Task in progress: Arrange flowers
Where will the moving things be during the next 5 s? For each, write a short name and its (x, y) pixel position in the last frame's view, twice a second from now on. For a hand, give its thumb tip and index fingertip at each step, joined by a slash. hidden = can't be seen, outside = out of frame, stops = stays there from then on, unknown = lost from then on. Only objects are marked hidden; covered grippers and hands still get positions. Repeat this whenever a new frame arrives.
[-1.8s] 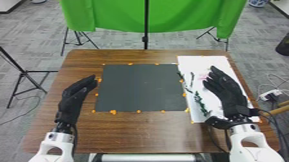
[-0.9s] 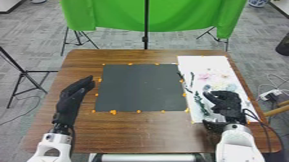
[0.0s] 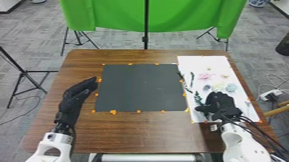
green leafy sprig: (201, 104) (197, 99) (193, 95) (143, 91) (123, 97) (116, 100) stops
left: (88, 91)/(96, 77) (83, 91)/(92, 78) (79, 90)/(88, 79) (63, 92)/(73, 83) (67, 93)/(78, 84) (70, 93)/(81, 84) (70, 93)/(80, 84) (59, 94)/(68, 84) (50, 95)/(59, 85) (50, 95)/(59, 85) (52, 95)/(62, 84)
right: (196, 108)/(206, 103) (190, 101)/(199, 96) (185, 94)/(192, 90) (136, 89)/(142, 85) (116, 89)/(127, 84) (115, 94)/(126, 90) (119, 102)/(126, 97) (116, 105)/(122, 99) (108, 104)/(113, 96) (100, 105)/(104, 94) (96, 104)/(101, 94)

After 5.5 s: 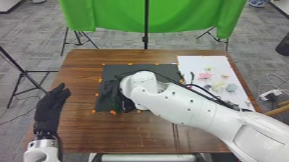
branched stem with buds: (235, 109) hidden (235, 109) (235, 109) (236, 109) (209, 102) (164, 90) (143, 91) (136, 94) (137, 96) (137, 99)
left: (54, 94)/(63, 84) (57, 94)/(67, 84) (58, 94)/(68, 85) (60, 95)/(70, 86) (61, 96)/(71, 87) (63, 96)/(73, 87) (66, 97)/(76, 87) (68, 97)/(79, 88) (71, 97)/(81, 88) stops
right: (100, 101)/(105, 91) (106, 74)/(112, 66) (170, 63)/(178, 54) (223, 85)/(235, 78) (236, 105)/(244, 101) (211, 102)/(216, 98) (165, 91)/(169, 87) (144, 91)/(148, 87) (133, 93)/(140, 89) (131, 94)/(140, 90) (131, 98)/(141, 95)

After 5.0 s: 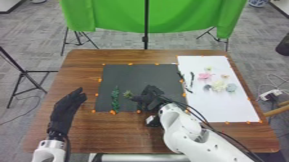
right: (131, 98)/(141, 95) (131, 97)/(141, 95) (130, 96)/(141, 94) (129, 102)/(138, 98) (131, 104)/(139, 99) (134, 99)/(142, 94) (134, 102)/(143, 97) (132, 109)/(141, 104) (132, 106)/(141, 101) stops

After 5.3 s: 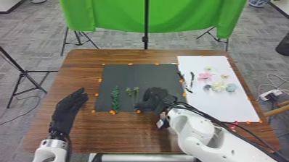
dark forked stem: (186, 82) (186, 82) (186, 82) (186, 82) (184, 81) (177, 87) (168, 96) (163, 98) stops
left: (74, 97)/(84, 88) (74, 97)/(84, 88) (74, 97)/(84, 88) (74, 97)/(84, 89) (75, 97)/(85, 89) (77, 97)/(87, 89) (78, 96)/(89, 88) (76, 96)/(87, 86) (65, 92)/(76, 82) (67, 92)/(77, 82) (58, 93)/(67, 82)
right: (134, 106)/(144, 100) (179, 74)/(194, 69) (182, 82)/(195, 76) (182, 82)/(186, 76) (179, 82)/(183, 77) (173, 87)/(177, 82) (168, 91)/(174, 87) (173, 82)/(183, 79) (205, 85)/(211, 80) (203, 91)/(206, 85) (165, 81)/(167, 76)

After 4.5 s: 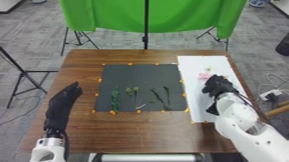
cream flower: hidden hidden (219, 86) (219, 86) (219, 86) (219, 86) (219, 86) (219, 86) (220, 87) (214, 84) (165, 70)
left: (67, 92)/(77, 82) (58, 93)/(67, 82) (49, 92)/(59, 82) (43, 88)/(62, 81) (43, 88)/(62, 81) (43, 88)/(63, 81) (43, 89)/(62, 82) (43, 90)/(61, 83) stops
right: (203, 91)/(206, 85) (165, 81)/(167, 76) (127, 77)/(127, 73) (96, 93)/(93, 89) (101, 96)/(99, 91) (115, 95)/(114, 89) (167, 79)/(169, 68) (208, 71)/(213, 58) (213, 90)/(215, 82) (211, 86)/(211, 81) (165, 71)/(165, 65)

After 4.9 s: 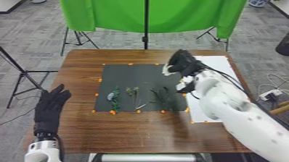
cream flower: (168, 70) (151, 73) (134, 76) (116, 79) stops
pale teal flower: hidden hidden hidden (231, 88) (231, 88) (231, 88) hidden hidden hidden (129, 81) hidden
left: (44, 91)/(63, 85) (45, 89)/(64, 82) (46, 86)/(65, 80) (47, 84)/(67, 78) (47, 87)/(66, 81) (47, 89)/(65, 83) (48, 90)/(66, 84) (50, 90)/(67, 85) (51, 89)/(68, 84) (53, 88)/(69, 83) (53, 88)/(70, 83)
right: (168, 70)/(168, 64) (150, 74)/(150, 68) (131, 78)/(131, 72) (113, 81)/(112, 76) (163, 68)/(165, 59) (202, 59)/(207, 48) (200, 67)/(205, 59) (199, 76)/(202, 70) (159, 80)/(159, 74) (127, 84)/(125, 77) (126, 86)/(125, 80)

